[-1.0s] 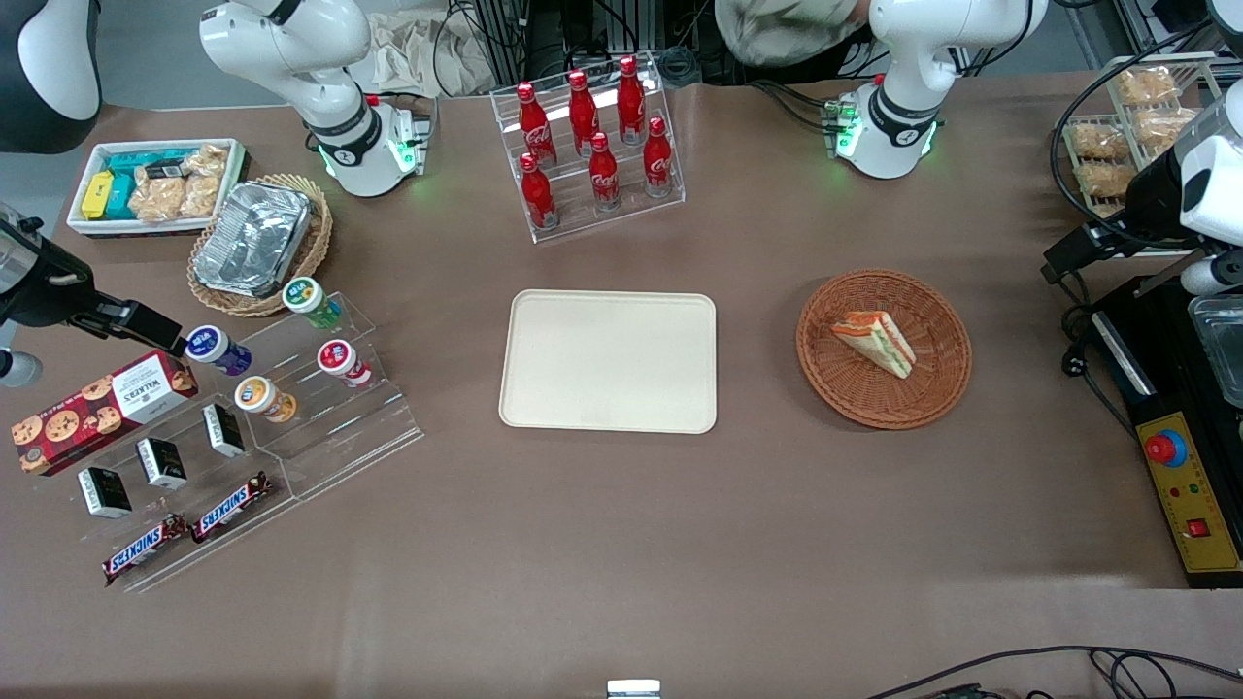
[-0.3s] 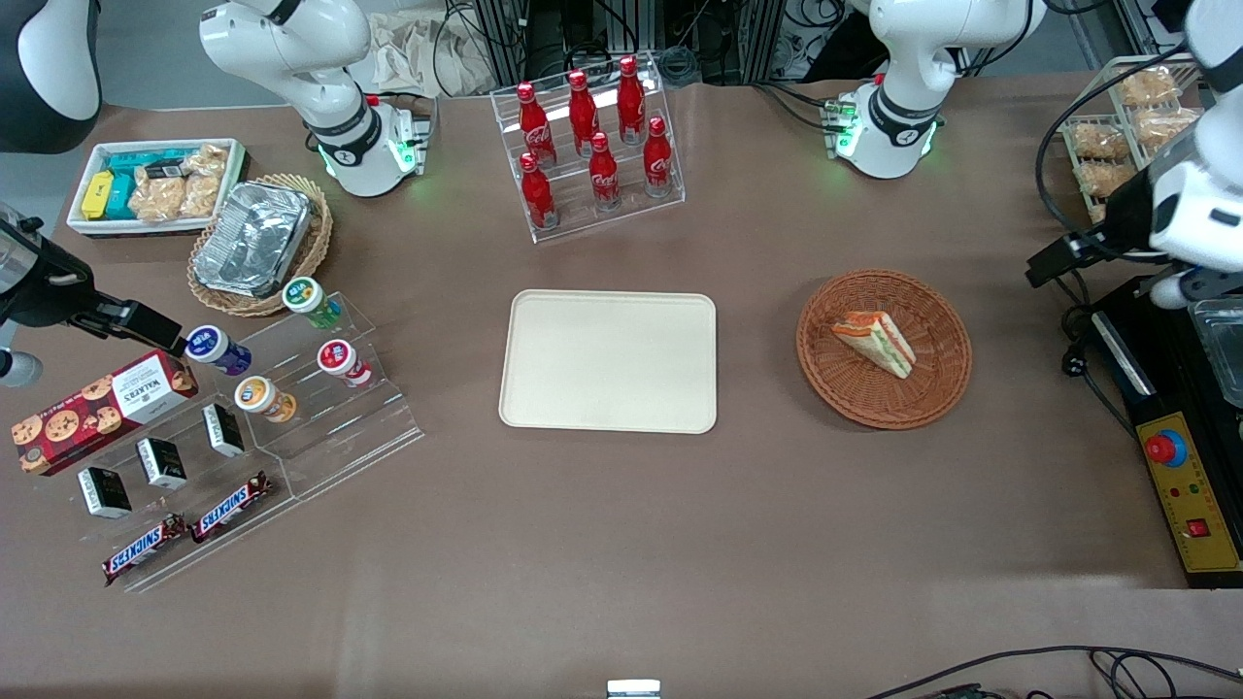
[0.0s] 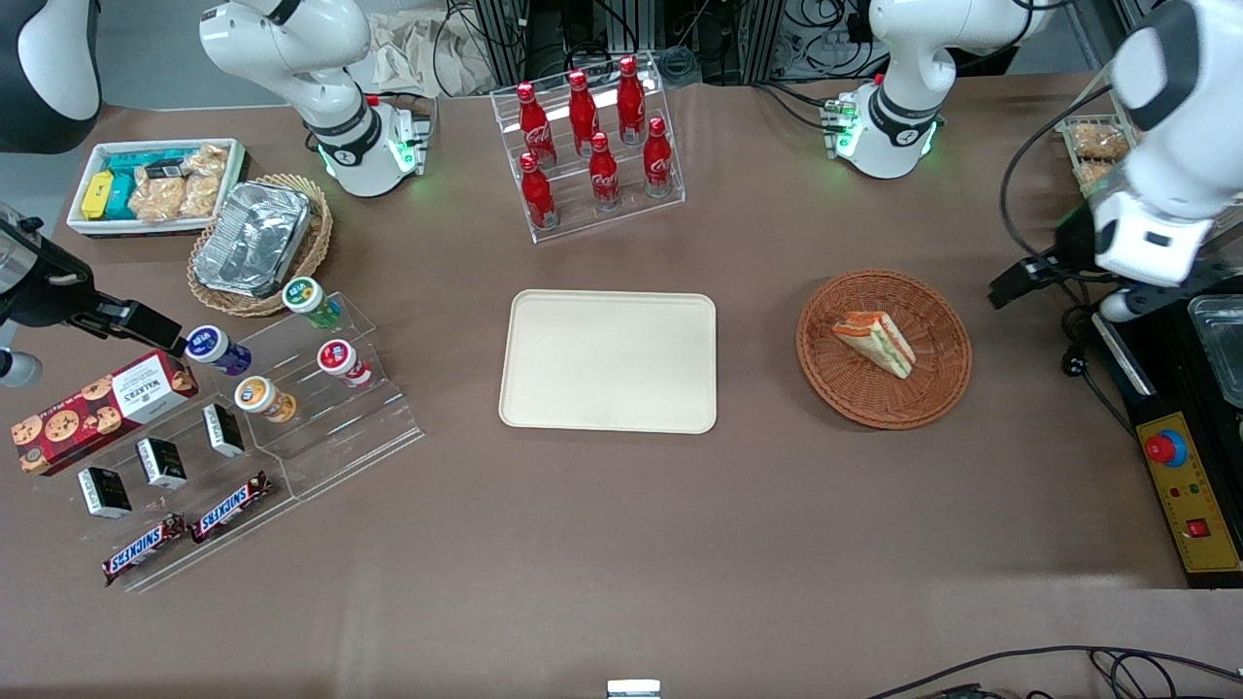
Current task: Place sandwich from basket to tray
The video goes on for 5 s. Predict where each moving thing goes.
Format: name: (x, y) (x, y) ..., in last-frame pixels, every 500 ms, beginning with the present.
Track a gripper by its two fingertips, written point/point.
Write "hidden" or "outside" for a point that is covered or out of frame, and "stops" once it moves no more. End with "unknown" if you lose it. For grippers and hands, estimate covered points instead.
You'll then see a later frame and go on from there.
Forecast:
wrapped triangular sandwich: (878, 342) (878, 342) (878, 342) (878, 342) (877, 342) (876, 342) (887, 337) (908, 326) (914, 320) (878, 318) (821, 326)
gripper: (993, 304)/(1048, 280) (940, 311)/(977, 278) (900, 344)/(931, 306) (882, 356)/(907, 317) (875, 350)/(899, 312) (868, 342)/(884, 317) (877, 331)/(885, 318) (909, 313)/(916, 304) (913, 309)/(922, 300) (868, 297)/(878, 290) (811, 293)/(822, 288)

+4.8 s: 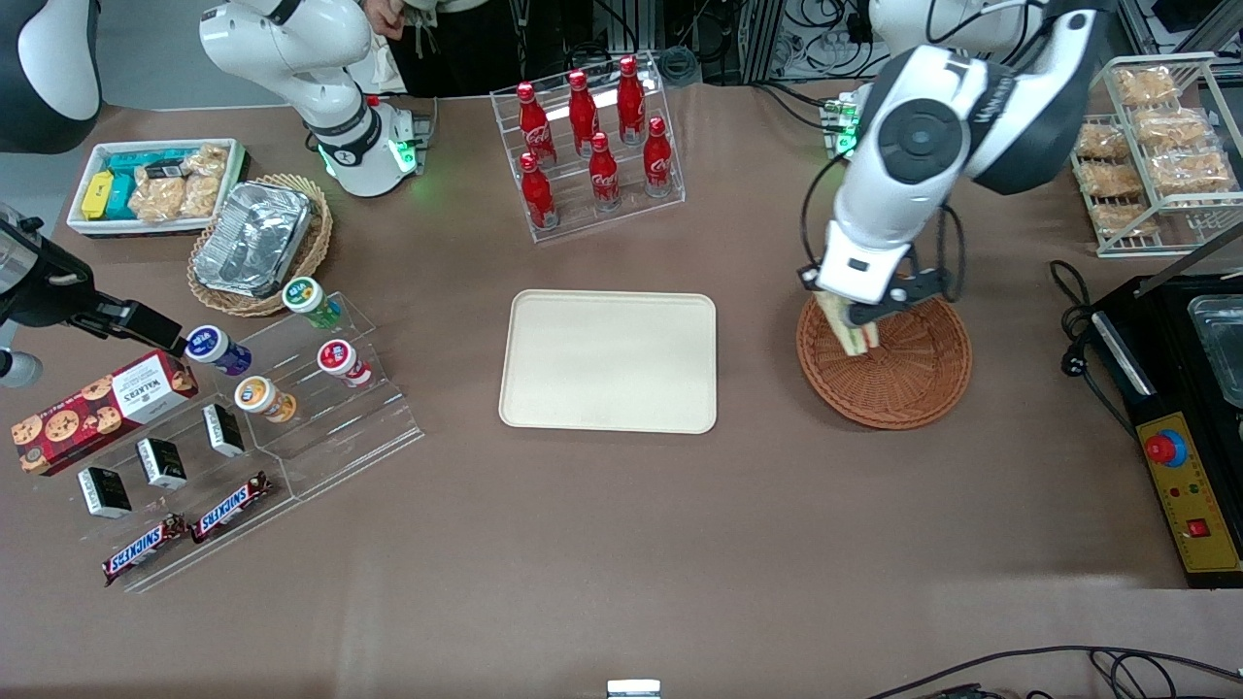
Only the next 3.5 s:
wrapped triangular sandwich: (849, 318) (784, 337) (729, 358) (690, 373) stops
gripper: (833, 287)/(844, 282) (778, 308)/(789, 304) (709, 332)/(720, 332) (680, 347)/(690, 348) (679, 348)/(696, 350) (689, 358)/(741, 358) (797, 325)/(859, 309) (866, 330)/(927, 306)

